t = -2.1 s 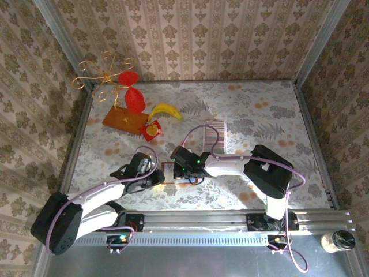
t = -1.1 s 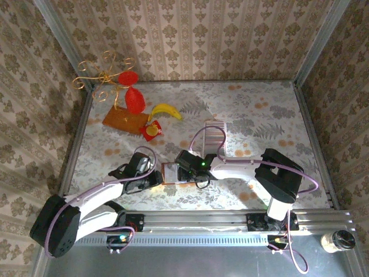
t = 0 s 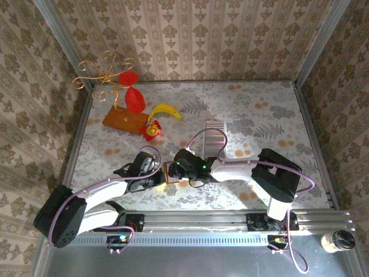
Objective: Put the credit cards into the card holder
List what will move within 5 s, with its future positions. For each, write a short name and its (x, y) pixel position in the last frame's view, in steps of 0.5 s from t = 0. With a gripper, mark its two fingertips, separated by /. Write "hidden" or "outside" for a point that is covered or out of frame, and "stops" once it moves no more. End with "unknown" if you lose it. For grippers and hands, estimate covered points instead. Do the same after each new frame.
brown leather card holder: (182, 171) (182, 171) (182, 170) (182, 170) (182, 169) (182, 169) (177, 175) stops
robot's left gripper: (164, 178)/(165, 178) (164, 180)/(165, 180) (162, 181)/(164, 181) (155, 182)/(159, 181) (161, 171)/(165, 170) (180, 171)/(180, 171) (173, 178)/(174, 178) (164, 170)/(169, 170) (155, 177)/(161, 176) (155, 180)/(159, 178) (155, 181)/(158, 179)
robot's right gripper: (172, 172)/(181, 174) (169, 172)/(178, 174) (163, 169)/(173, 170) (153, 164)/(162, 165) (186, 142)/(195, 139) (214, 159)/(218, 147) (215, 166)/(216, 151) (213, 166)/(212, 150) (211, 166)/(209, 150) (212, 164)/(210, 155) (212, 163)/(211, 159)

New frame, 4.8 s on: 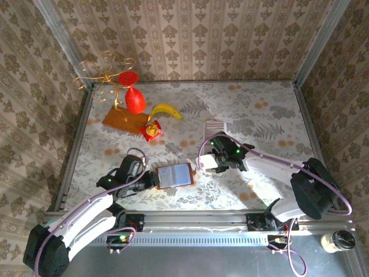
pale credit card: hidden hidden (213, 167) (206, 160) (195, 158) (186, 164) (176, 170) (172, 172) (175, 172) (173, 173) (172, 174)
robot's right gripper: (212, 163)/(210, 158) (212, 162)/(212, 160) (214, 163)/(214, 163) (211, 156)/(211, 156) (189, 163)/(190, 163) (181, 169)/(181, 169) (179, 168)/(179, 168) (177, 168)/(177, 168) (181, 168)/(181, 168) (178, 169)/(178, 169) (181, 173)/(181, 173)

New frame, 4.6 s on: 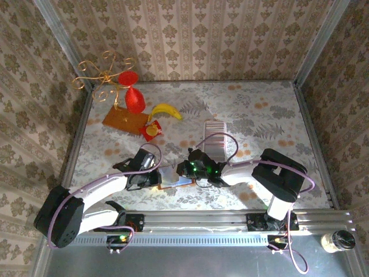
brown leather card holder: (176, 177) (176, 177) (176, 177) (176, 177) (177, 177) (178, 177) (182, 177) stops
robot's left gripper: (157, 180)/(160, 180) (157, 181)/(160, 180) (157, 181)/(160, 180) (157, 181)/(160, 180) (157, 181)/(160, 180) (157, 181)/(160, 180) (157, 180)/(160, 180) (162, 179)/(166, 178) (165, 179)/(168, 178) (165, 178)/(167, 177) (162, 175)/(164, 174)
robot's right gripper: (178, 170)/(178, 170) (181, 173)/(181, 173) (178, 173)/(178, 173) (177, 174)/(179, 175) (174, 174)/(177, 174) (176, 176)/(181, 176) (177, 175)/(186, 176) (180, 174)/(192, 174) (184, 175)/(191, 175) (180, 174)/(186, 174) (180, 173)/(184, 173)

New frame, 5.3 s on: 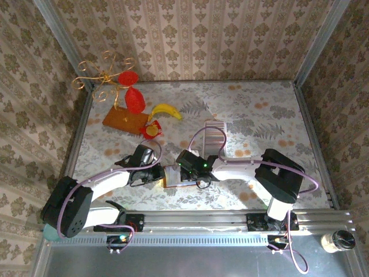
robot's right gripper: (186, 174)/(186, 174) (181, 174)/(181, 174) (183, 174)/(185, 174) (188, 178)/(195, 178) (186, 179)/(195, 179) (184, 180)/(193, 180) (185, 180)/(196, 181) (182, 180)/(193, 181) (178, 179)/(187, 179) (180, 179)/(190, 179) (182, 181)/(193, 181)

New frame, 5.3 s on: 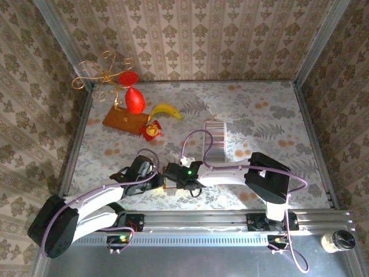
robot's left gripper: (161, 181)/(163, 180) (161, 181)/(163, 180) (161, 181)/(164, 180) (162, 182)/(165, 181) (162, 182)/(165, 181) (163, 182)/(165, 181) (163, 182)/(165, 181) (160, 184)/(162, 183) (144, 179)/(149, 177) (125, 170)/(135, 165) (134, 169)/(145, 163)
robot's right gripper: (183, 181)/(194, 180) (188, 181)/(199, 180) (188, 181)/(200, 180) (191, 182)/(200, 181) (187, 182)/(194, 181) (185, 181)/(191, 181) (180, 179)/(186, 179) (175, 179)/(181, 179) (171, 182)/(177, 182) (155, 182)/(161, 181) (174, 160)/(182, 156)

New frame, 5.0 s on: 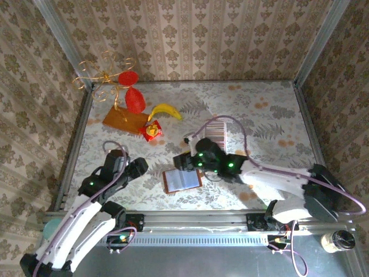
beige credit card: hidden hidden hidden hidden hidden hidden (212, 164) (206, 166) (196, 169) (190, 172) (186, 175)
robot's left gripper: (133, 168)/(144, 163) (156, 178)/(169, 176) (160, 180)/(169, 179) (157, 179)/(165, 177) (157, 178)/(163, 176) (156, 173)/(162, 172) (158, 177)/(165, 176) (159, 179)/(166, 177) (159, 183)/(169, 180) (160, 183)/(171, 181) (163, 183)/(173, 181)
robot's right gripper: (174, 160)/(181, 156) (211, 164)/(215, 149) (213, 167)/(213, 154) (213, 165)/(212, 152) (213, 159)/(213, 155) (214, 158)/(214, 155) (215, 158)/(215, 158) (212, 155)/(212, 155) (201, 162)/(201, 162) (190, 169)/(190, 169) (188, 172)/(188, 172)

